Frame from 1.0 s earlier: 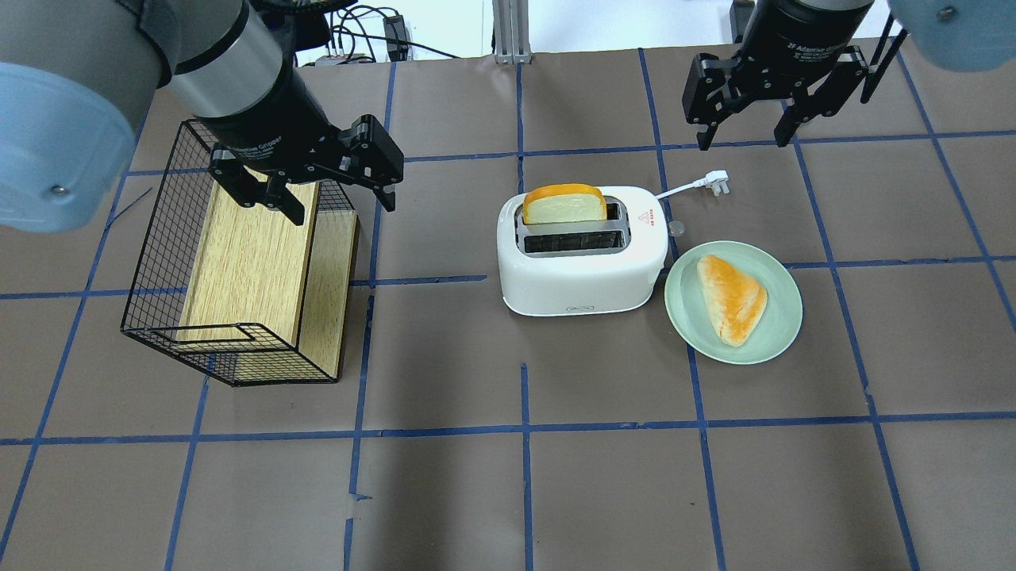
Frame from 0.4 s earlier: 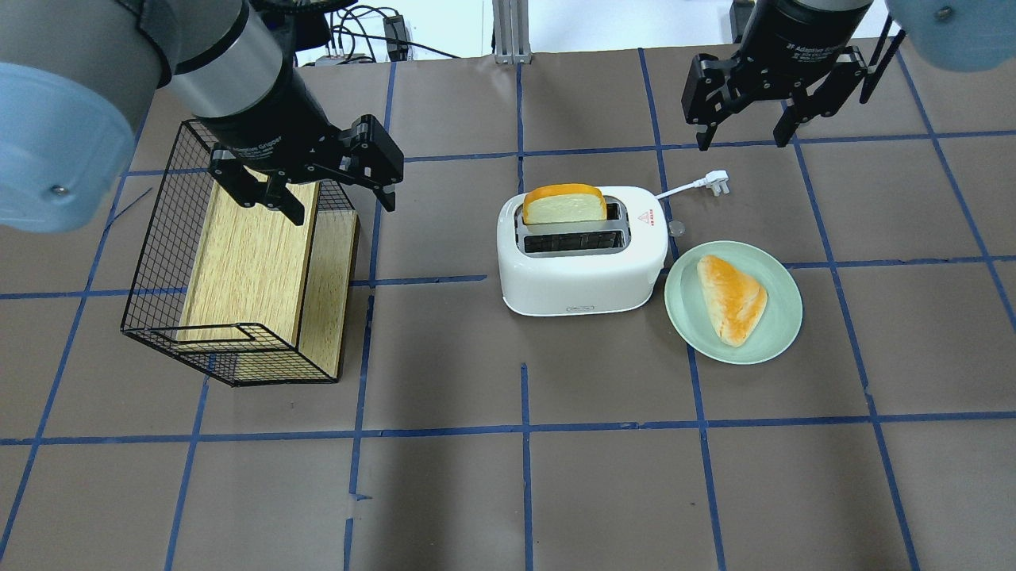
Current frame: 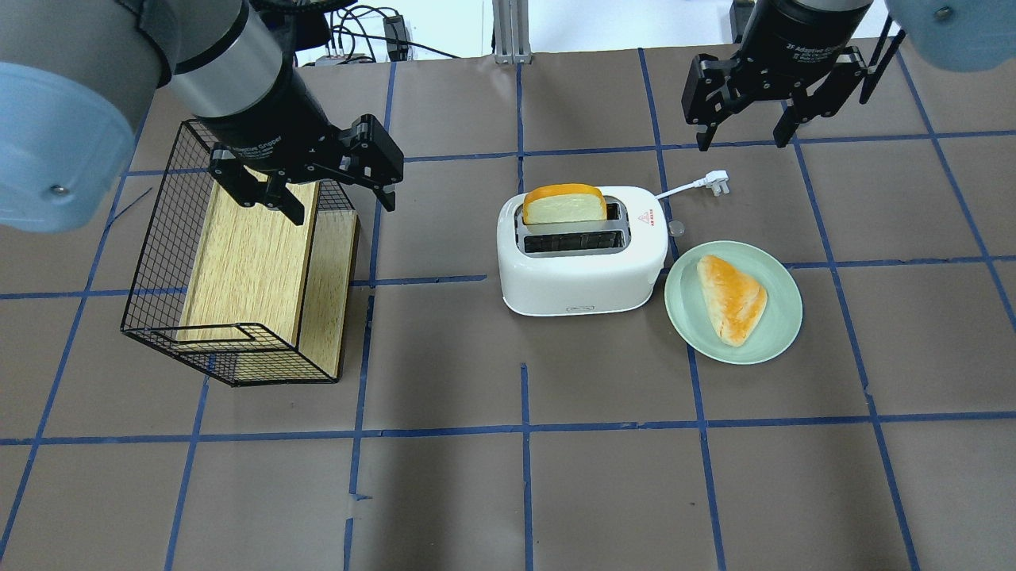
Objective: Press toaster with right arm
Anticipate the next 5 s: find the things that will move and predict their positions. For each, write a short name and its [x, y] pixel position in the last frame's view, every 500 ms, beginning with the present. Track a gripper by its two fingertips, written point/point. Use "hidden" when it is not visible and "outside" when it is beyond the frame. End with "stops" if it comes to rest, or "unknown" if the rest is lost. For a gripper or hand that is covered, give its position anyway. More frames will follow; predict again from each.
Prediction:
right gripper: [703, 147]/[781, 144] [700, 150]/[778, 147] [700, 152]/[778, 149] [706, 156]/[776, 144] [716, 154]/[752, 136] [719, 151]/[731, 142] [712, 155]/[717, 151] [703, 170]/[708, 168] [695, 192]/[701, 191] [691, 207]/[697, 206] [689, 219]/[695, 217]

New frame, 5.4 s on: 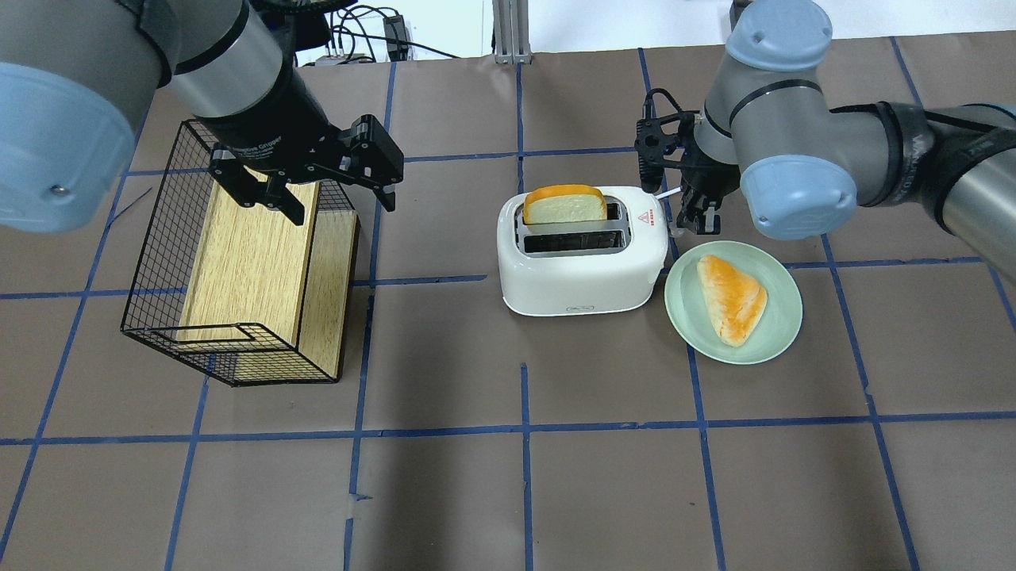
right gripper: [687, 228]/[694, 227] [687, 238]/[693, 237] [686, 248]/[692, 247] [687, 256]/[693, 255] [687, 252]/[694, 251] [692, 227]/[700, 225] [698, 211]/[728, 206] [705, 200]/[764, 190] [711, 189]/[800, 174] [705, 184]/[800, 178] [705, 173]/[797, 165]

